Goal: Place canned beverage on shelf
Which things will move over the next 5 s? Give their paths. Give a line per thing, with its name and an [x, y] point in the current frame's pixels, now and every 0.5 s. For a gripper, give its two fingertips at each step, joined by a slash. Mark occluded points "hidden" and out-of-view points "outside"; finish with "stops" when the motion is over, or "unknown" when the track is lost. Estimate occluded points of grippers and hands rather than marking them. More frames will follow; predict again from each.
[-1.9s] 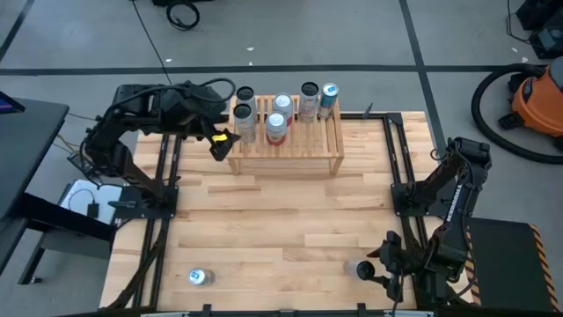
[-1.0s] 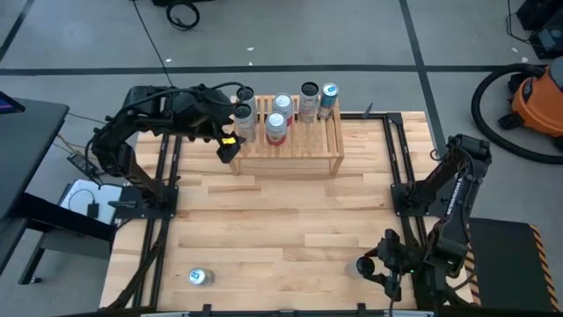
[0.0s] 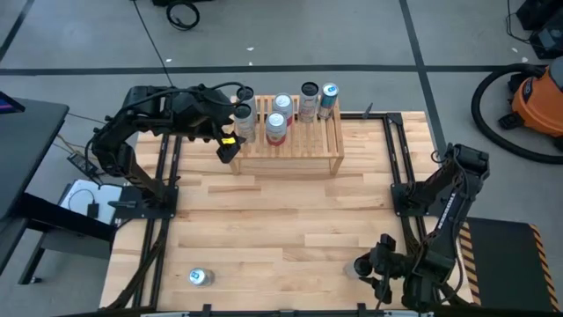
silver can with black lid: [357, 268] [355, 265] [355, 264] [348, 256] [338, 243] [328, 223] [321, 174] [316, 134] [309, 126] stops
robot's left gripper: [234, 123]/[245, 139] [234, 123]/[245, 139] [234, 123]/[245, 139] [234, 123]/[245, 139] [234, 123]/[245, 139] [233, 124]/[244, 141] [235, 134]/[243, 152] [234, 130]/[243, 148] stops
robot's right gripper: [359, 278]/[363, 257] [350, 272]/[355, 251] [348, 272]/[352, 252] [346, 268]/[350, 252] [338, 261]/[343, 245] [315, 226]/[322, 209] [314, 166]/[322, 150] [308, 133]/[315, 119] [302, 126]/[307, 114] stops

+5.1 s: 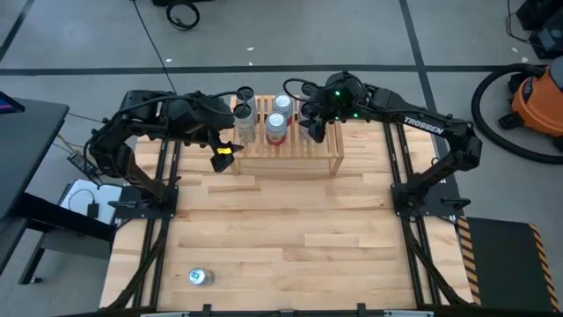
robot's left gripper: [234, 128]/[243, 147] [234, 128]/[243, 147] [234, 128]/[243, 147] [234, 128]/[243, 147] [234, 128]/[243, 147] [234, 128]/[243, 147] [234, 128]/[243, 147] [234, 128]/[243, 147] [234, 128]/[243, 147] [229, 128]/[239, 147] [223, 146]/[230, 167]
robot's right gripper: [299, 123]/[305, 110] [299, 124]/[306, 110] [299, 125]/[306, 111] [298, 124]/[305, 109] [301, 118]/[308, 102] [307, 112]/[309, 93] [312, 107]/[312, 86] [315, 124]/[309, 96] [309, 154]/[299, 128] [293, 195]/[283, 168] [276, 238]/[265, 210]

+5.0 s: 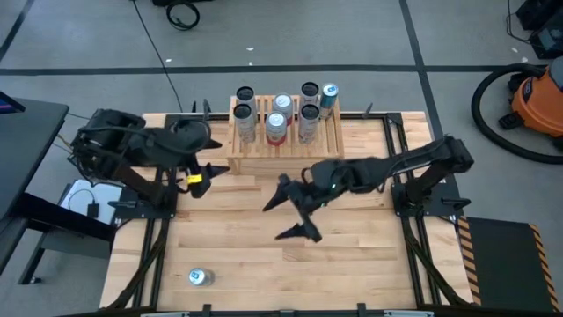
robot's left gripper: [223, 146]/[230, 167] [221, 164]/[228, 186] [223, 181]/[230, 204] [223, 199]/[230, 220] [208, 229]/[214, 249] [203, 243]/[212, 262] [193, 258]/[203, 276] [194, 268]/[203, 286] [195, 274]/[204, 291] stops
robot's right gripper: [276, 238]/[265, 210] [263, 260]/[254, 233] [279, 262]/[268, 230] [292, 260]/[279, 227] stops

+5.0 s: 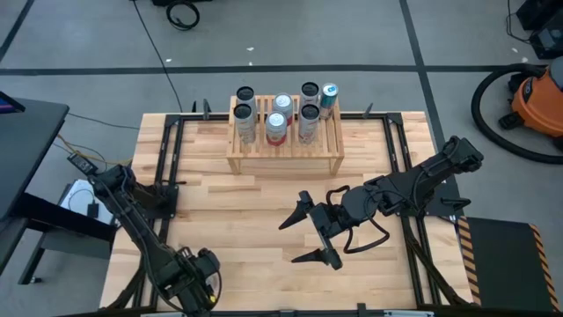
blue and silver can: [201, 276] hidden hidden hidden hidden hidden hidden hidden [252, 268] [260, 260] [266, 257]
robot's left gripper: [198, 275]/[206, 291] [197, 279]/[204, 295] [200, 277]/[207, 293] [202, 278]/[207, 292] [206, 275]/[210, 290] [218, 273]/[221, 288] [222, 264]/[224, 280] [234, 260]/[234, 275] [246, 258]/[243, 274] [252, 250]/[249, 266] [258, 252]/[253, 268]
robot's right gripper: [292, 261]/[280, 228] [292, 261]/[280, 228] [292, 261]/[280, 229] [294, 260]/[283, 230] [299, 268]/[288, 243] [297, 269]/[285, 241] [296, 272]/[284, 240] [291, 280]/[281, 251] [283, 270]/[274, 243] [273, 263]/[266, 236] [269, 262]/[260, 236]

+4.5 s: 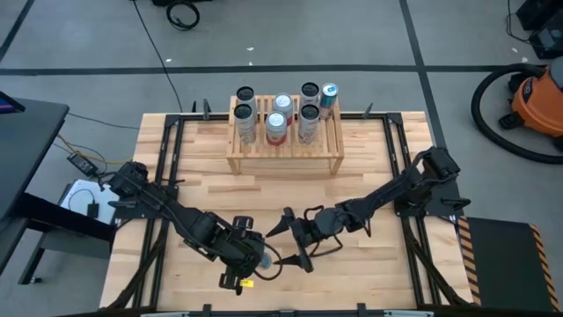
blue and silver can: [260, 260] [266, 257] [272, 254] [276, 252] [279, 251] [281, 250] [281, 247] [282, 237] [303, 191] [321, 147] [333, 141]
robot's left gripper: [252, 250]/[249, 266] [258, 252]/[253, 268] [268, 248]/[262, 264] [269, 245]/[263, 261] [275, 242]/[270, 258] [276, 245]/[270, 261] [275, 243]/[267, 264] [256, 233]/[251, 254] [249, 239]/[244, 262] [242, 250]/[238, 274] [238, 250]/[235, 273]
robot's right gripper: [273, 263]/[266, 236] [269, 262]/[260, 236] [270, 263]/[261, 238] [271, 265]/[262, 240] [272, 265]/[262, 242] [271, 262]/[265, 247] [270, 261]/[264, 246] [273, 253]/[269, 236] [298, 205]/[297, 186] [313, 158]/[317, 140] [324, 146]/[328, 131]

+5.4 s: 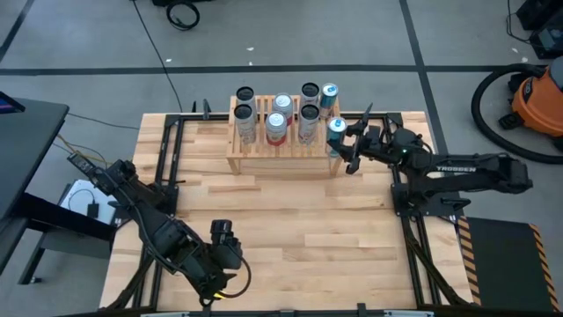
blue and silver can: [335, 137] [333, 131] [335, 129] [333, 126] stops
robot's right gripper: [328, 140]/[331, 127] [326, 135]/[330, 123] [328, 132]/[333, 119] [327, 128]/[331, 116] [327, 125]/[331, 113] [326, 126]/[330, 114] [325, 127]/[330, 113] [325, 132]/[329, 114] [327, 131]/[331, 112] [334, 128]/[338, 107] [341, 123]/[345, 102]

